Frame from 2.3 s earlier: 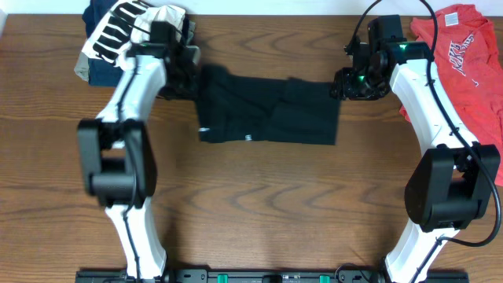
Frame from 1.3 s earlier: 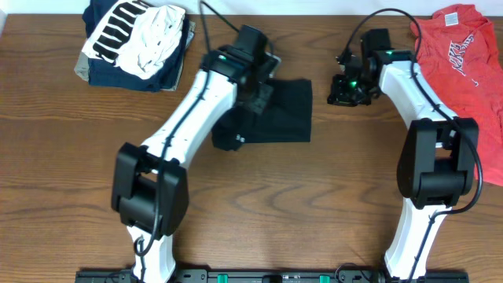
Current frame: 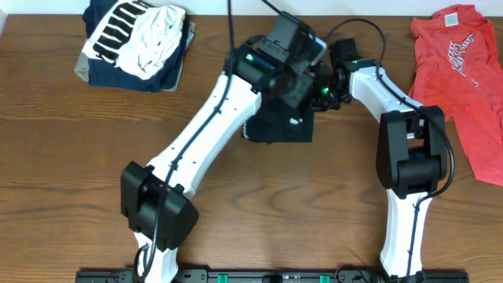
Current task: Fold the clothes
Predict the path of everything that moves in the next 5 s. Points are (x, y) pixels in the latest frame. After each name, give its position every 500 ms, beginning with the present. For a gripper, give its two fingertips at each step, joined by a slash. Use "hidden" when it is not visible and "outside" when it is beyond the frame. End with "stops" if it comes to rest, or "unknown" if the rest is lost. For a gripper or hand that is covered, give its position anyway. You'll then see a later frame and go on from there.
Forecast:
black shirt with white logo: (280, 110) (280, 113) (280, 115) (280, 115) (280, 115) (280, 116) (283, 116) (290, 114) (293, 113) (289, 109) (274, 89)
left gripper: (307, 75)/(303, 83) (315, 68)/(309, 95) (301, 58)/(301, 96) (200, 41)/(235, 51) (160, 34)/(209, 34) (160, 35)/(209, 35) (166, 35)/(212, 38) (186, 37)/(222, 49) (265, 60)/(272, 102) (279, 91)/(281, 126) (254, 77)/(254, 96)
right gripper: (309, 105)/(310, 96) (335, 79)/(337, 71) (350, 64)/(352, 58) (319, 96)/(321, 86) (303, 106)/(303, 95) (300, 113)/(301, 102) (312, 114)/(313, 104) (324, 100)/(326, 89) (348, 83)/(353, 72) (351, 83)/(357, 72) (352, 83)/(358, 72)

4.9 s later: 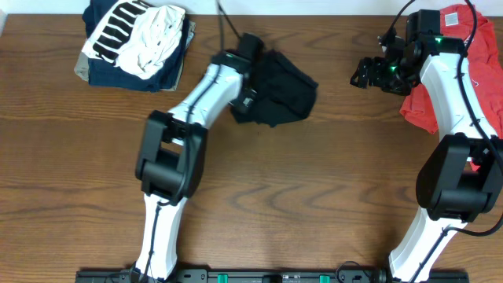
black shirt with white logo: (274, 90) (270, 89) (266, 88) (264, 85) (259, 79) (219, 70) (177, 41) (125, 25) (86, 26) (99, 29) (119, 31)
left gripper: (248, 77)/(249, 94) (276, 78)/(272, 104) (304, 80)/(294, 114) (306, 80)/(292, 108) (300, 81)/(290, 97) (258, 65)/(255, 72) (192, 33)/(196, 36) (124, 16)/(132, 17) (83, 17)/(90, 17) (100, 17)/(108, 17) (135, 19)/(142, 20)
right gripper: (351, 83)/(357, 72) (355, 83)/(360, 72) (358, 83)/(364, 72) (359, 83)/(365, 72) (360, 83)/(365, 72) (361, 83)/(366, 72) (361, 83)/(366, 72) (362, 83)/(366, 71) (361, 82)/(366, 70) stops

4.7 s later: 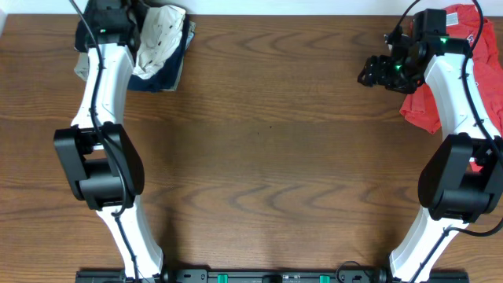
black shirt with white logo: (108, 30) (126, 32) (131, 34) (135, 35) (139, 36) stops
left gripper: (112, 17)/(120, 17) (149, 20)/(157, 21) (133, 23)/(150, 24) (116, 26)/(143, 26) (102, 21)/(137, 21) (77, 6)/(123, 4) (62, 8)/(112, 5) (69, 17)/(120, 14) (71, 22)/(123, 19) stops
right gripper: (358, 81)/(363, 69) (358, 81)/(363, 69) (357, 82)/(363, 70) (357, 83)/(362, 71) (359, 81)/(364, 69) (388, 75)/(392, 52) (430, 83)/(431, 39) (433, 94)/(448, 55) (416, 86)/(477, 86) (387, 133)/(441, 131) (371, 155)/(421, 151)

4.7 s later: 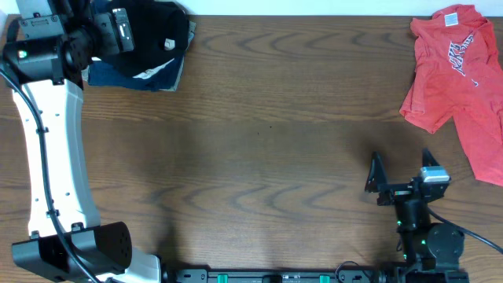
left gripper: (71, 22)/(123, 19) (71, 22)/(123, 19) (71, 22)/(123, 19) (71, 22)/(123, 19) (79, 50)/(131, 50) (99, 105)/(150, 105) (118, 147)/(166, 144) (121, 156)/(167, 153) (121, 160)/(167, 157) stops
right gripper: (375, 152)/(426, 149) (369, 156)/(418, 153) (363, 161)/(410, 158) stops

